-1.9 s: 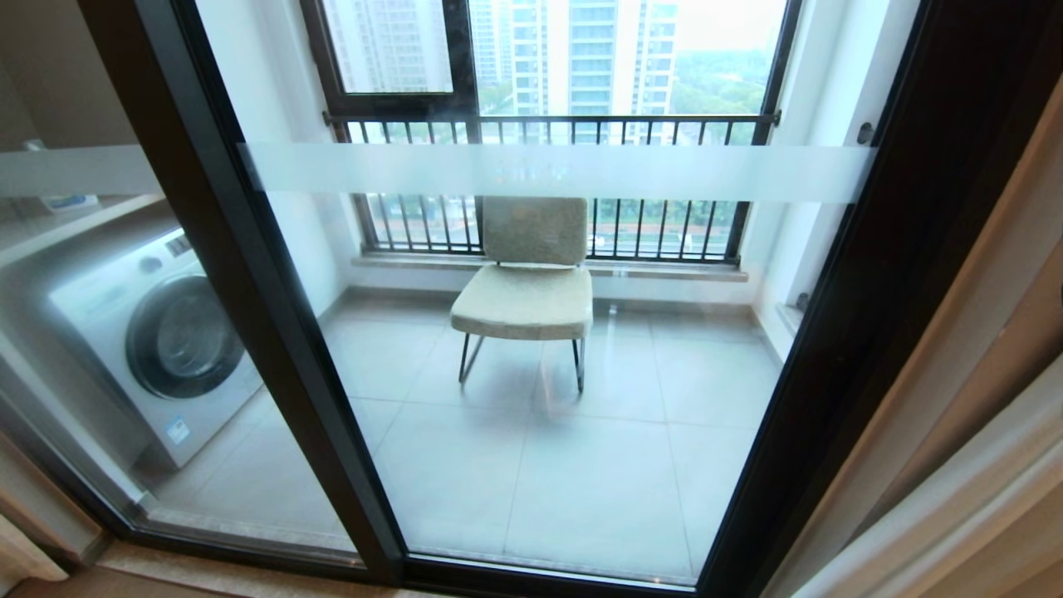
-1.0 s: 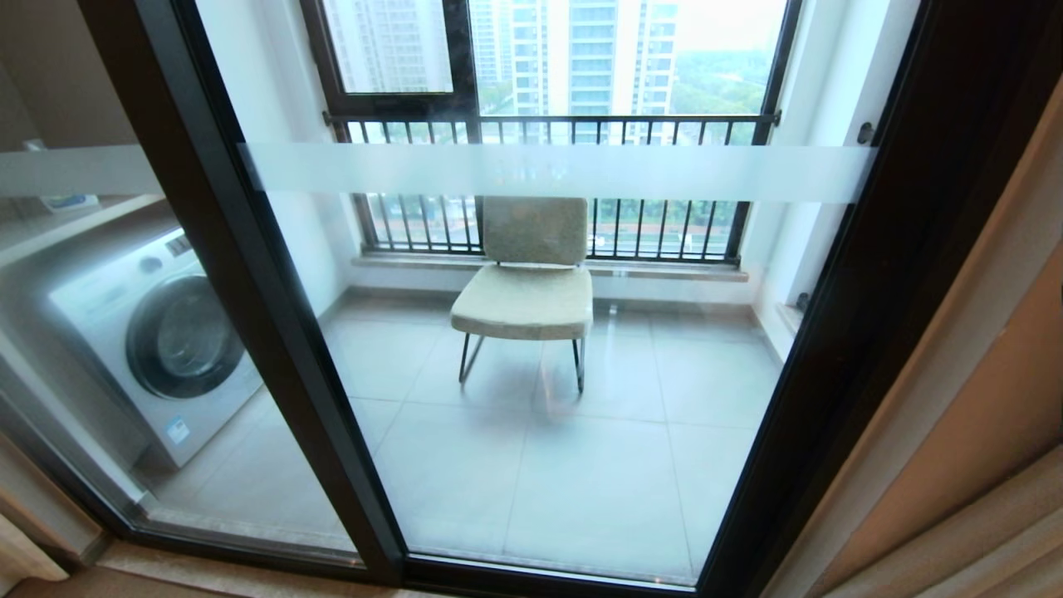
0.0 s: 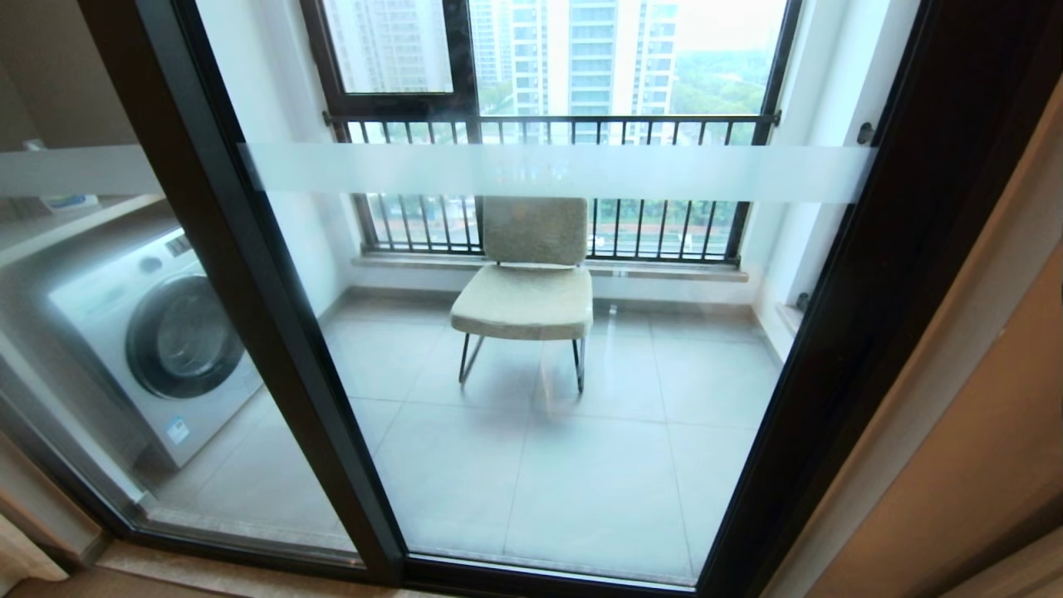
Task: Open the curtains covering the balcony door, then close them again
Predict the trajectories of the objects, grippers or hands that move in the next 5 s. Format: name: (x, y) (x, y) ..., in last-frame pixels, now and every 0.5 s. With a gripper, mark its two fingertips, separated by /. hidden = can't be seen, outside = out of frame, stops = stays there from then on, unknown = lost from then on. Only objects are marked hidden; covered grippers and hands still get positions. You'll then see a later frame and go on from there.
sheer white curtain: (1033, 571) (1027, 568) (1021, 562) (1010, 542) (1001, 523) (993, 505) (984, 487) (975, 466) (965, 443) (956, 432) (962, 441)

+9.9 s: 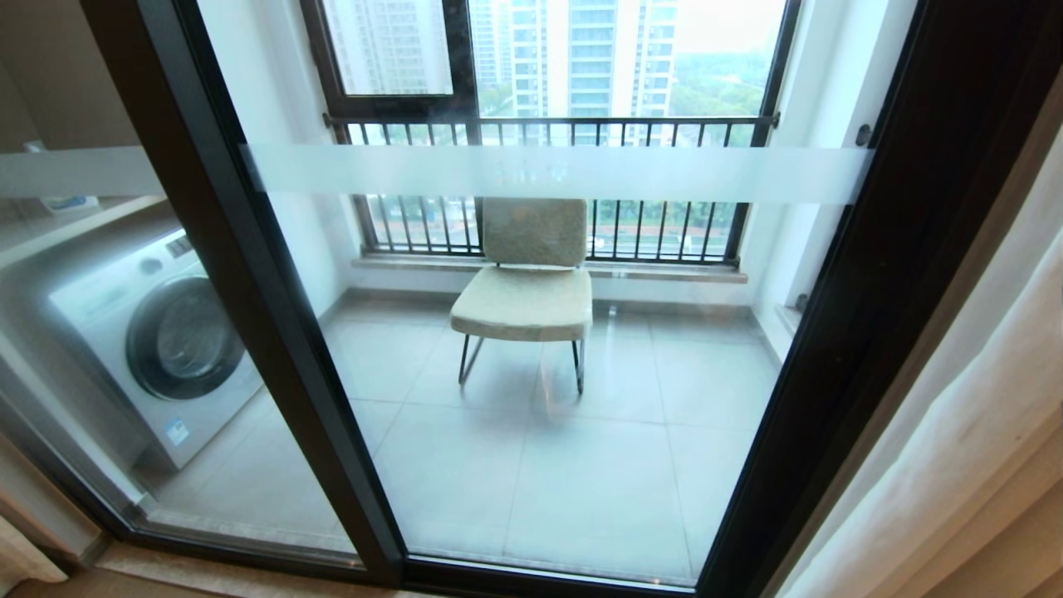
sheer white curtain: (967, 442) (967, 442) (967, 442) (966, 437) (959, 434) (955, 431) (962, 430) (963, 426) (959, 421) (954, 416) (953, 414)
robot's right gripper: outside outside outside outside (1053, 160)/outside outside outside outside (1056, 146)/(1060, 146) outside outside

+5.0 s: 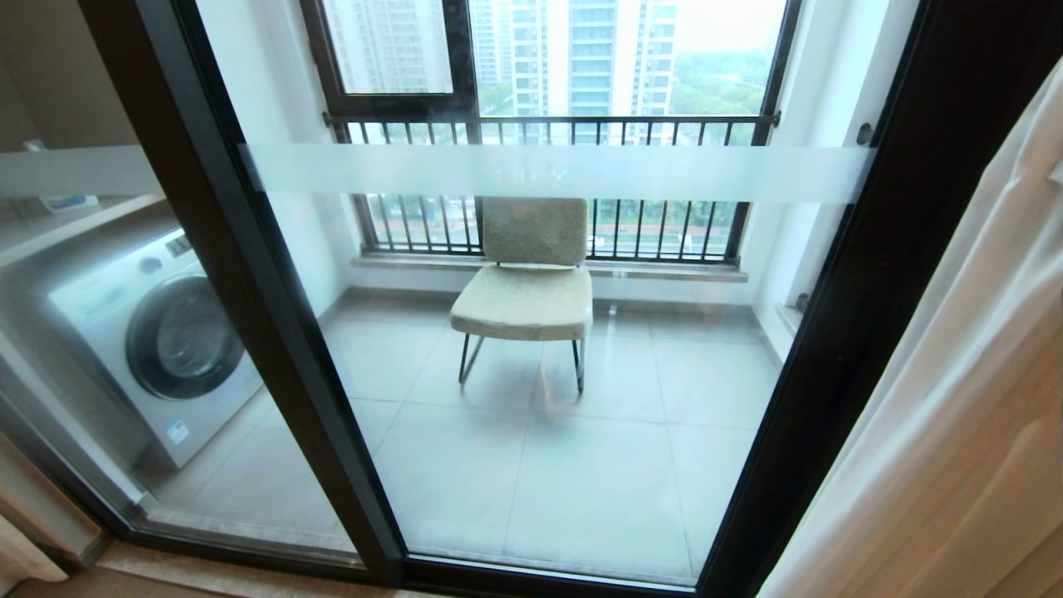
sheer white curtain: (953, 414) (952, 412) (958, 409) (953, 406) (948, 404) (944, 394) (939, 383) (927, 368) (914, 353) (899, 345) (900, 344)
robot's right gripper: outside (1057, 154)/(1061, 154) (1055, 154)/(1059, 154) (1057, 152)/(1061, 152) (1053, 152)/(1057, 152) (1030, 148)/(1034, 148) (1002, 128)/(1006, 128) (952, 119)/(956, 119) (910, 113)/(914, 113) (885, 115)/(888, 114) (885, 116)/(888, 115)

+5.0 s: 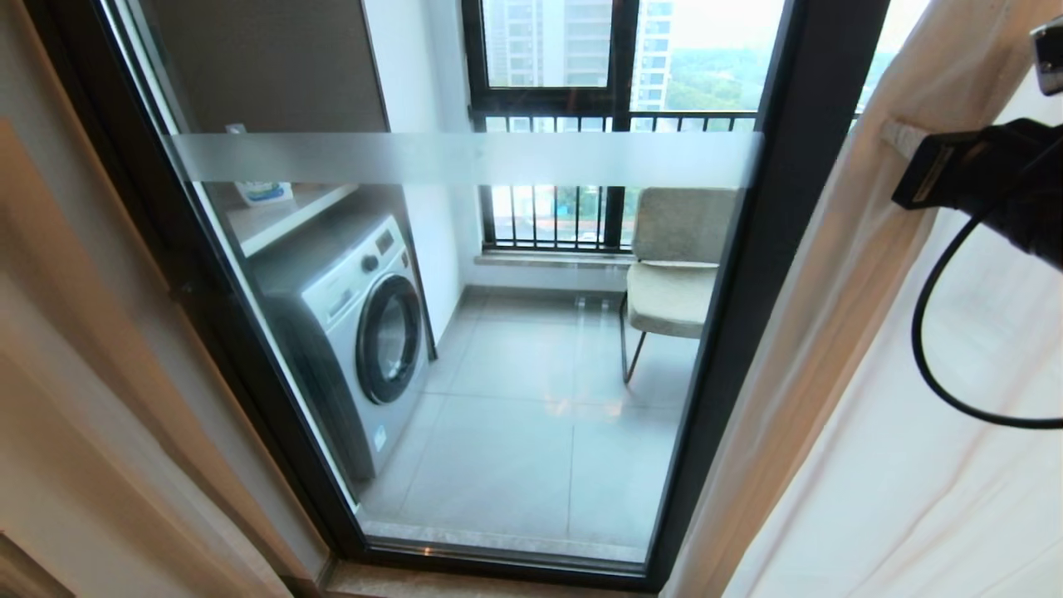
sheer white curtain: (900, 344) (898, 344) (892, 341) (887, 339) (881, 335) (870, 318) (849, 317) (868, 328) (886, 338) (903, 345) (917, 346)
robot's right gripper: (885, 116)/(888, 115) (885, 115)/(889, 115) (885, 116)/(888, 116) (880, 113)/(883, 113) (829, 117)/(832, 117) (707, 122)/(710, 121) (672, 142)/(675, 141) (702, 167)/(705, 166) (790, 154)/(793, 154) (853, 150)/(857, 150) (828, 154)/(886, 147)

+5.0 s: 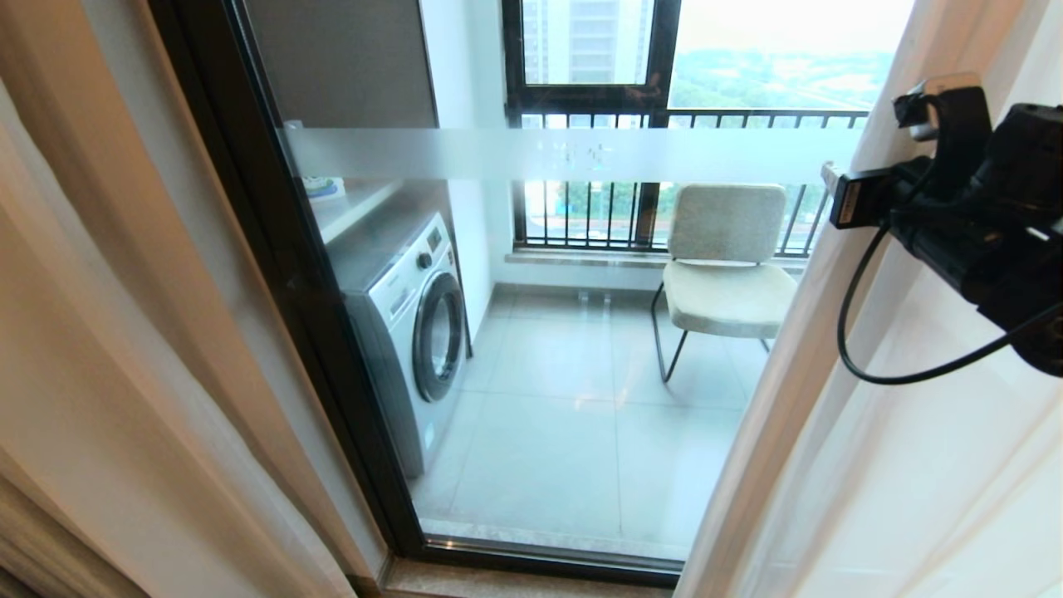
sheer white curtain: (917, 346) (928, 369) (942, 378) (945, 380) (946, 379) (941, 373) (935, 370) (933, 368) (937, 369) stops
robot's right gripper: (828, 154)/(886, 147) (868, 174)/(965, 162) (955, 258)/outside (1010, 251)/outside outside outside outside outside outside stops

